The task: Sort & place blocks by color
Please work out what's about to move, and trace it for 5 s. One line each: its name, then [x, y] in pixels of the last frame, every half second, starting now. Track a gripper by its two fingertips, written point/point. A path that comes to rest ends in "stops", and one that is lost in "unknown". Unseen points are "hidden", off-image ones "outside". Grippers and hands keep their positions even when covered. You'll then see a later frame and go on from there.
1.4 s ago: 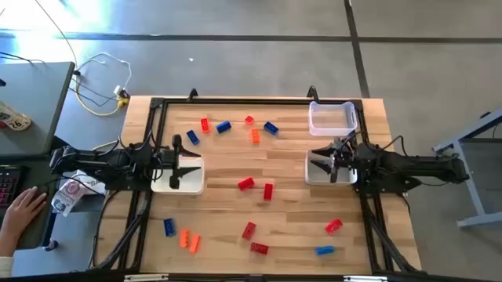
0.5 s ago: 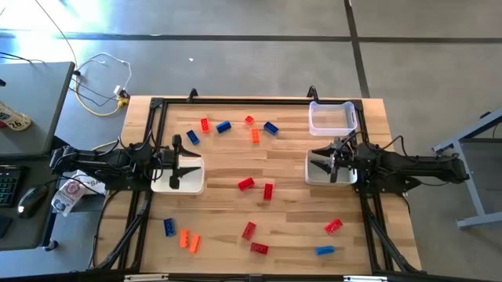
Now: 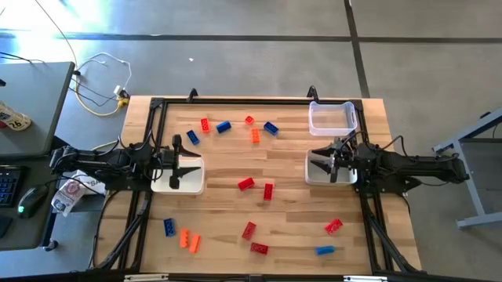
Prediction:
robot's right gripper: [310, 161]/[311, 152] [310, 161]/[311, 152] [310, 161]/[311, 152] [310, 161]/[311, 152] [310, 160]/[312, 152] [310, 160]/[311, 152] [312, 161]/[311, 153] [315, 170]/[314, 161] [318, 185]/[318, 175] [324, 206]/[324, 196] [333, 223]/[329, 211]

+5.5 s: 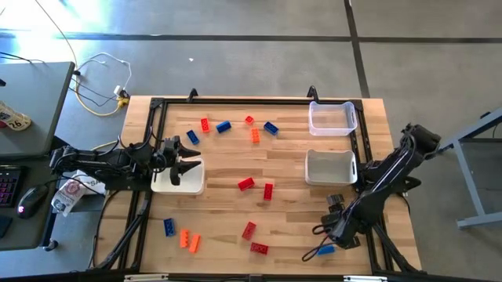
robot's left gripper: [201, 155]/[201, 163] [201, 155]/[201, 163] [201, 155]/[201, 163] [201, 155]/[201, 163] [201, 155]/[201, 163] [201, 155]/[201, 163] [201, 152]/[202, 161] [198, 142]/[200, 151] [195, 136]/[198, 146] [194, 135]/[198, 144] [192, 128]/[196, 137]
robot's right gripper: [336, 230]/[332, 219] [334, 233]/[330, 222] [333, 233]/[329, 222] [331, 232]/[330, 226] [314, 222]/[315, 216] [302, 181]/[305, 176] [308, 136]/[312, 132] [323, 110]/[328, 106] [326, 101]/[331, 98] [323, 107]/[327, 105] [326, 112]/[331, 111]

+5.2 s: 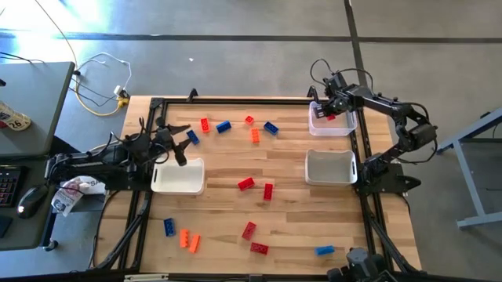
robot's left gripper: [191, 127]/[196, 135] [191, 124]/[196, 132] [192, 124]/[197, 131] [186, 115]/[194, 119] [186, 123]/[194, 123] [186, 131]/[194, 129] [185, 138]/[193, 135] [187, 140]/[195, 136] stops
robot's right gripper: [325, 112]/[329, 111] [321, 114]/[328, 112] [318, 112]/[327, 110] [309, 99]/[317, 95] [307, 95]/[315, 92] [308, 97]/[316, 93] [306, 98]/[314, 94] stops

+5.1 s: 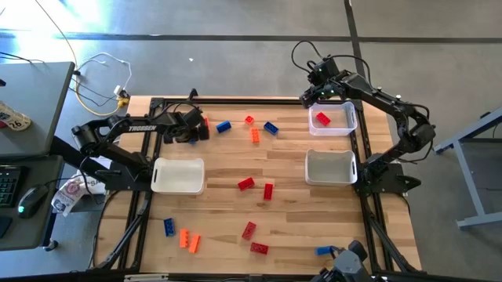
blue block: [191, 137] hidden [195, 132] [193, 146] [191, 163] [184, 172] [185, 175] [185, 175] [186, 178] hidden hidden
robot's left gripper: [189, 138]/[193, 138] [189, 132]/[193, 132] [194, 133]/[197, 135] [188, 147]/[191, 151] [188, 165]/[190, 169] [181, 171]/[182, 176] [181, 173]/[182, 178] [181, 173]/[182, 179] [185, 171]/[187, 180] [191, 171]/[193, 180] [199, 160]/[201, 170]
robot's right gripper: [305, 96]/[313, 91] [299, 102]/[306, 98] [277, 121]/[282, 115] [252, 134]/[255, 127] [241, 130]/[242, 120] [248, 109]/[254, 100] [252, 111]/[260, 105] [247, 126]/[255, 121] [246, 133]/[255, 129] [248, 135]/[257, 132] [250, 138]/[259, 135]

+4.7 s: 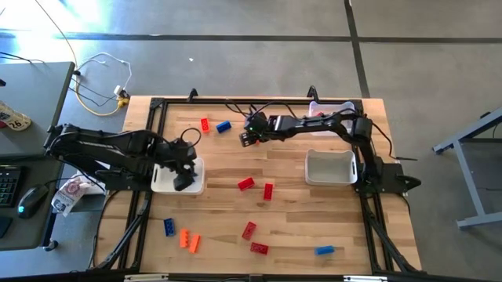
orange block: [256, 138] hidden hidden hidden hidden [306, 142] [318, 149] hidden hidden hidden [325, 172]
robot's left gripper: [195, 165]/[197, 175] [199, 160]/[201, 170] [199, 160]/[201, 170] [199, 160]/[201, 169] [199, 158]/[201, 168] [202, 158]/[204, 168] [209, 156]/[210, 166] [210, 156]/[211, 166] [210, 156]/[211, 166] [211, 151]/[212, 162] [216, 146]/[217, 158]
robot's right gripper: [249, 137]/[258, 134] [251, 139]/[260, 136] [255, 141]/[259, 139] [263, 146]/[267, 143] [281, 146]/[286, 143] [304, 145]/[309, 142] [320, 156]/[325, 153] [324, 167]/[330, 166] [323, 169]/[330, 169] [322, 168]/[330, 166] [311, 157]/[319, 155]

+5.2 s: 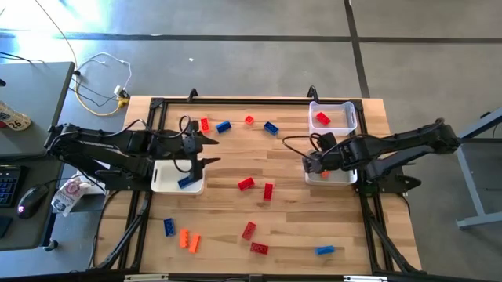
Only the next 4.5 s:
robot's left gripper: [220, 144]/[221, 158] [234, 154]/[237, 168] [243, 166]/[245, 179] [244, 174]/[245, 187] [242, 178]/[244, 190] [244, 182]/[244, 188] [245, 186]/[245, 191] [247, 181]/[247, 186] stops
robot's right gripper: [310, 157]/[317, 154] [309, 153]/[317, 150] [309, 152]/[317, 149] [309, 152]/[317, 149] [308, 152]/[316, 149] [299, 153]/[307, 150] [287, 161]/[292, 154] [281, 169]/[281, 159] [271, 179]/[268, 168] [258, 186]/[256, 176]

